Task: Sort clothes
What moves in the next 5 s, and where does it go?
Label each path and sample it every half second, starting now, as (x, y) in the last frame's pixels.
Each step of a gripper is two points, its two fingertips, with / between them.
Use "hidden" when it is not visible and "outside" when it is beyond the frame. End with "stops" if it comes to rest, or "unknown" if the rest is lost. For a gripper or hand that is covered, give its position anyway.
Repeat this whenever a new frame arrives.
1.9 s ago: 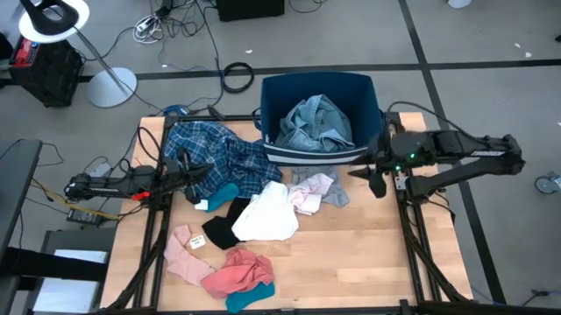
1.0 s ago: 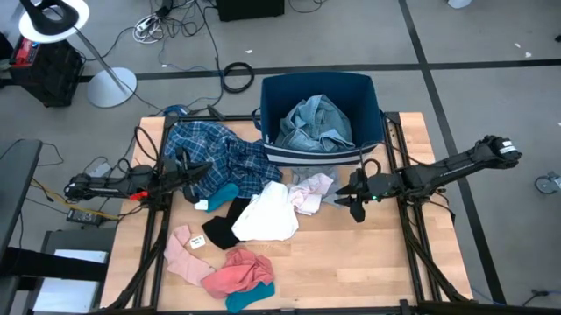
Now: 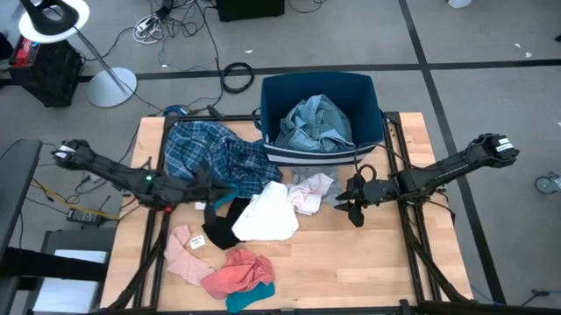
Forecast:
white garment: (267, 215) (267, 215) (268, 215) (270, 215) (272, 215) (274, 215) (274, 211) (276, 192) (281, 158) (285, 127) (300, 109)
robot's left gripper: (238, 190)/(238, 190) (256, 205)/(256, 208) (258, 202)/(260, 209) (257, 205)/(260, 213) (256, 212)/(259, 219) (265, 215)/(265, 215) (266, 206)/(266, 206) (271, 184)/(271, 184) (272, 134)/(272, 134) (273, 99)/(273, 99) (292, 71)/(292, 71)

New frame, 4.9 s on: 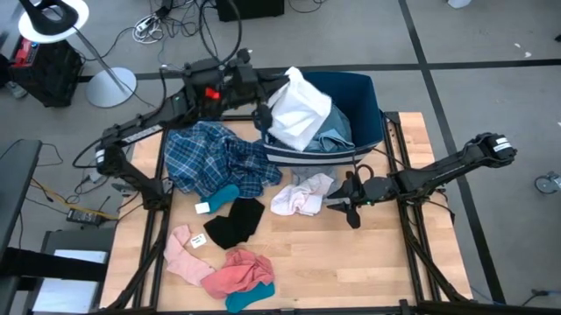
white garment: (299, 109) (306, 107) (298, 123) stops
robot's left gripper: (289, 75)/(289, 75) (296, 82)/(296, 83) (300, 109)/(300, 109) (304, 124)/(306, 128) (302, 118)/(305, 125) (293, 120)/(296, 127) (276, 141)/(279, 150) (267, 159)/(268, 168) (243, 177)/(243, 186) (235, 176)/(236, 184) (232, 179)/(233, 187)
robot's right gripper: (327, 206)/(327, 198) (325, 208)/(325, 199) (325, 208)/(325, 199) (325, 208)/(325, 199) (325, 208)/(325, 199) (325, 208)/(325, 199) (325, 208)/(325, 199) (325, 209)/(325, 201) (326, 210)/(325, 202) (317, 205)/(318, 196) (307, 205)/(309, 197)

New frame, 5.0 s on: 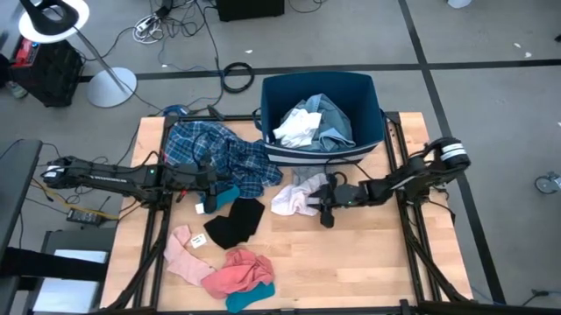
pale pink garment: (300, 196) (282, 199) (280, 199) (291, 154) (315, 135) (343, 122) (342, 130) (338, 133) stops
grey garment: (316, 189) (309, 196) stops
robot's right gripper: (307, 205)/(309, 197) (287, 203)/(287, 202) (283, 187)/(283, 187) (296, 140)/(296, 140) (329, 78)/(329, 78) (351, 101)/(351, 101) (332, 119)/(332, 119) (322, 122)/(322, 122) (320, 136)/(320, 136) (319, 131)/(323, 129) (326, 117)/(333, 112)

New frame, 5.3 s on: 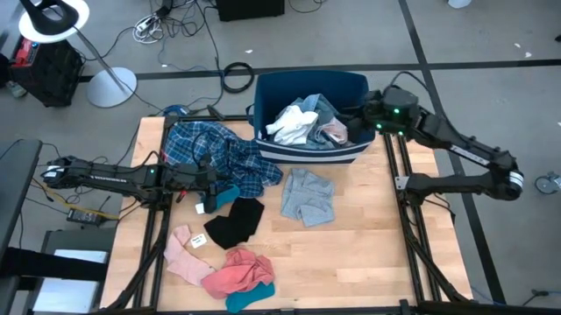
robot's left gripper: (233, 179)/(234, 187) (233, 179)/(234, 187) (233, 178)/(234, 186) (236, 173)/(238, 181) (237, 171)/(238, 179) (237, 174)/(238, 182) (225, 164)/(229, 171) (228, 180)/(230, 188) (231, 186)/(233, 193) (231, 178)/(233, 184) (236, 181)/(236, 181)
robot's right gripper: (335, 116)/(341, 111) (348, 146)/(351, 138) (339, 180)/(341, 171) (331, 192)/(333, 183) (320, 199)/(322, 190) (309, 202)/(310, 192) stops

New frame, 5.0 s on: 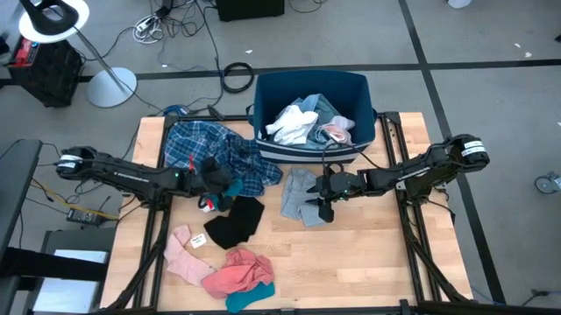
teal sock: (224, 193) (244, 158) (264, 123) (280, 96) (285, 103) (283, 110) (278, 116) stops
robot's left gripper: (236, 181)/(236, 181) (250, 164)/(250, 164) (255, 110)/(255, 110) (284, 74)/(284, 74) (293, 84)/(294, 84) (282, 98)/(286, 102) (271, 105)/(275, 110) (260, 136)/(262, 143) (234, 169)/(235, 175) (228, 200)/(229, 206) (227, 211)/(228, 217)

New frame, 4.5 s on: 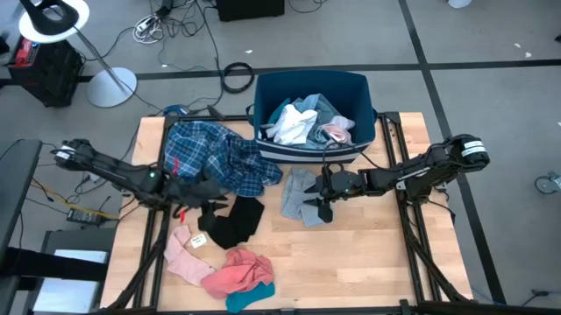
black socks: (234, 224) (234, 224) (235, 224) (242, 224) (254, 221) (265, 215) (283, 158) (310, 125) (331, 104) (325, 127) (324, 129)
robot's left gripper: (228, 200)/(229, 206) (227, 211)/(228, 217) (223, 219)/(223, 225) (234, 227)/(234, 228) (247, 224)/(247, 224) (265, 199)/(265, 199) (271, 135)/(271, 135) (293, 78)/(293, 78) (324, 87)/(324, 87) (325, 115)/(325, 115) (322, 120)/(322, 121)

